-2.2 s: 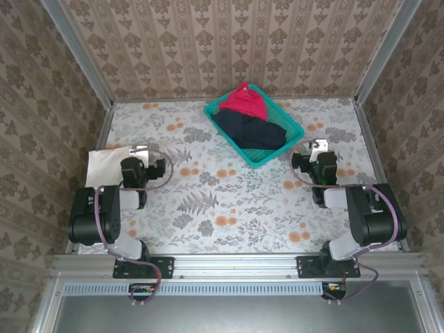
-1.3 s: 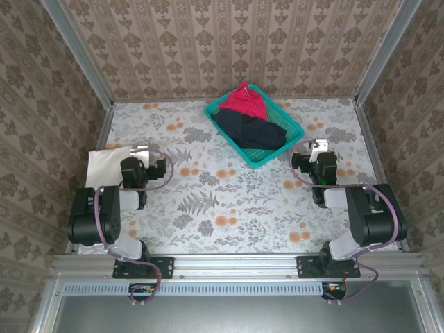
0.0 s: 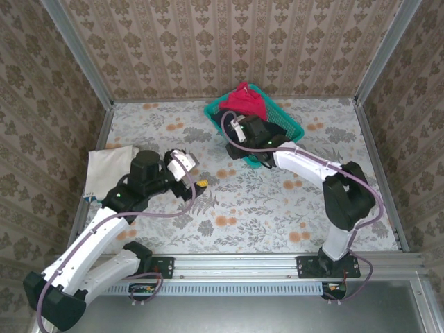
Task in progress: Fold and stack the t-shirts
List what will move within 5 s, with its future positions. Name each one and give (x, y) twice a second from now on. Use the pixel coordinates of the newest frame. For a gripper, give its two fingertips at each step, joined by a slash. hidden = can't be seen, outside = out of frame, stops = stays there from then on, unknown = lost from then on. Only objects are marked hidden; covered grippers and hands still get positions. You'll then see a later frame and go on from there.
teal plastic basket: (254, 125) (254, 125) (288, 123) (336, 123) (347, 123) (350, 122) stops
navy t-shirt: (250, 130) (250, 130) (284, 126) (330, 125) (339, 125) (343, 124) (343, 124) (343, 124) (343, 124) (343, 124) (342, 117)
red t-shirt: (245, 103) (245, 103) (282, 101) (338, 103) (348, 104) (352, 103) (352, 103) (352, 103) (352, 103) (352, 103) (350, 107)
robot's left gripper: (189, 158)/(205, 181) (191, 161)/(206, 185) (210, 159)/(223, 184) (219, 159)/(231, 183) (219, 158)/(230, 183) (222, 158)/(233, 184) (227, 158)/(237, 183) (222, 157)/(235, 180) (220, 154)/(235, 177) (216, 156)/(231, 178) (212, 155)/(229, 177)
robot's right gripper: (231, 147)/(246, 139) (234, 147)/(237, 146) (263, 140)/(265, 139) (304, 133)/(306, 133) (316, 131)/(318, 130) (310, 126)/(327, 126) (327, 112)/(343, 117) (329, 115)/(329, 115) (336, 94)/(344, 98) (339, 117)/(356, 126) (351, 117)/(351, 117)

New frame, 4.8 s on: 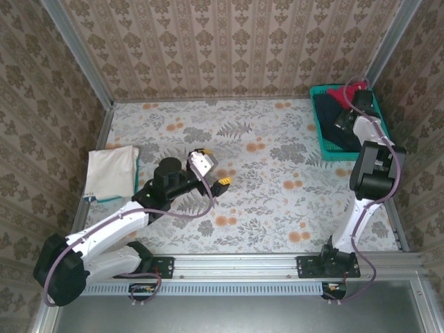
navy t-shirt: (343, 124) (342, 107) (324, 118) (302, 135) (280, 153) (275, 156) (275, 156) (274, 153) (249, 133) (223, 140) (215, 158)
red t-shirt: (352, 103) (348, 112) (346, 115) stops
robot's left gripper: (213, 155)/(230, 177) (212, 154)/(229, 175) (213, 152)/(230, 172) (196, 147)/(217, 165) (171, 154)/(194, 157) (204, 162)/(227, 161) (213, 172)/(230, 169) (219, 163)/(220, 163) (193, 120)/(193, 120) (150, 128)/(151, 128) (158, 147)/(159, 147)
robot's right gripper: (346, 125)/(346, 125) (355, 90)/(356, 90) (347, 34)/(347, 34) (271, 44)/(271, 44) (236, 138)/(255, 134) (313, 156)/(329, 167) (307, 163)/(322, 173) (313, 151)/(313, 152) (314, 106)/(314, 106) (278, 120)/(278, 120) (267, 143)/(268, 143)

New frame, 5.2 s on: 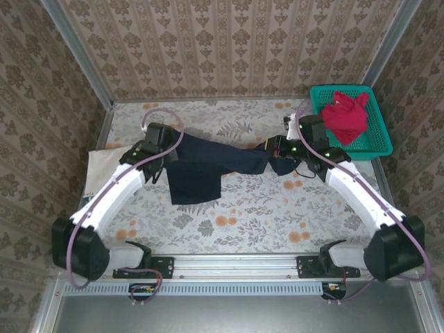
navy t-shirt: (216, 162) (222, 148) (221, 143) (219, 143) (219, 143) (219, 143) (218, 144) (215, 150) (212, 156) (210, 157) (207, 160)
robot's left gripper: (164, 149)/(165, 149) (176, 128)/(176, 128) (158, 131)/(180, 122) (164, 162)/(178, 154) (165, 170)/(177, 161) (165, 170)/(174, 162) (167, 169)/(167, 169) (163, 185)/(163, 185) (159, 186)/(167, 181) (163, 189)/(169, 185) (164, 189)/(164, 189)
robot's right gripper: (267, 144)/(267, 144) (268, 122)/(271, 124) (263, 121)/(278, 127) (270, 149)/(284, 154) (283, 138)/(283, 138) (282, 142)/(293, 146) (279, 148)/(291, 153) (279, 145)/(291, 150) (279, 146)/(290, 151) (278, 147)/(290, 151) (277, 157)/(290, 162)

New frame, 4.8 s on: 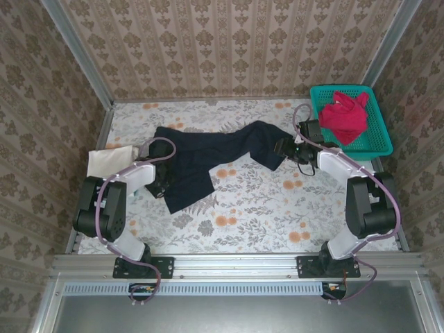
navy t-shirt: (207, 160) (206, 160) (208, 163) (216, 169) (219, 170) stops
robot's left gripper: (164, 189)/(164, 189) (164, 189)/(164, 189) (158, 188)/(158, 188) (152, 187)/(152, 187) stops
robot's right gripper: (279, 149)/(291, 154) (266, 161)/(275, 163) (274, 140)/(275, 140) (283, 134)/(283, 134) (285, 129)/(285, 129) (287, 140)/(297, 146) (283, 153)/(292, 160) (285, 155)/(294, 164) (284, 151)/(290, 158) (285, 150)/(290, 155) (288, 146)/(297, 155)

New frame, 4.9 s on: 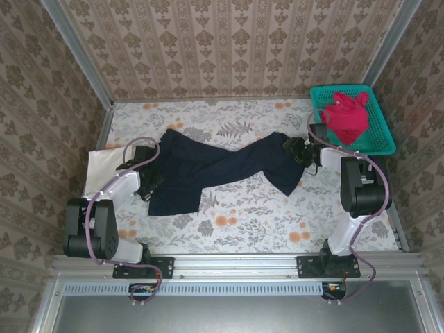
navy t-shirt: (219, 170) (220, 170) (222, 167) (235, 146) (236, 135) (229, 134) (215, 131) (189, 60) (212, 117) (225, 150) (225, 155)
robot's left gripper: (154, 187)/(154, 187) (154, 187)/(154, 187) (154, 184)/(154, 184) (141, 148)/(141, 148) (102, 101)/(102, 101) (89, 77)/(89, 77) (125, 60)/(125, 60) (74, 15)/(74, 15) (143, 156)/(143, 156) (154, 188)/(154, 187) (154, 205)/(154, 205)
robot's right gripper: (287, 147)/(296, 156) (286, 147)/(292, 154) (290, 149)/(290, 149) (305, 109)/(305, 109) (337, 78)/(337, 78) (344, 63)/(344, 63) (311, 58)/(311, 58) (335, 15)/(335, 15) (312, 149)/(312, 149) (311, 177)/(312, 177) (315, 189)/(315, 189)

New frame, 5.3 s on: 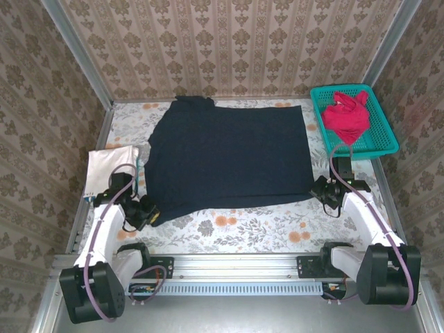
robot's left gripper: (156, 216)/(156, 215) (144, 220)/(156, 204) (153, 189)/(165, 176) (153, 182)/(163, 169) (142, 177)/(155, 163) (154, 211)/(165, 201) (150, 216)/(160, 206) (152, 212)/(160, 204) (153, 214)/(159, 208) (158, 212)/(158, 211) (157, 213)/(157, 213)
robot's right gripper: (316, 193)/(317, 193) (306, 181)/(321, 192) (283, 168)/(298, 174) (283, 165)/(296, 172) (281, 156)/(295, 164) (293, 163)/(307, 172) (294, 166)/(308, 175) (294, 166)/(308, 175) (294, 166)/(308, 175) (294, 168)/(308, 177) (307, 189)/(319, 199)

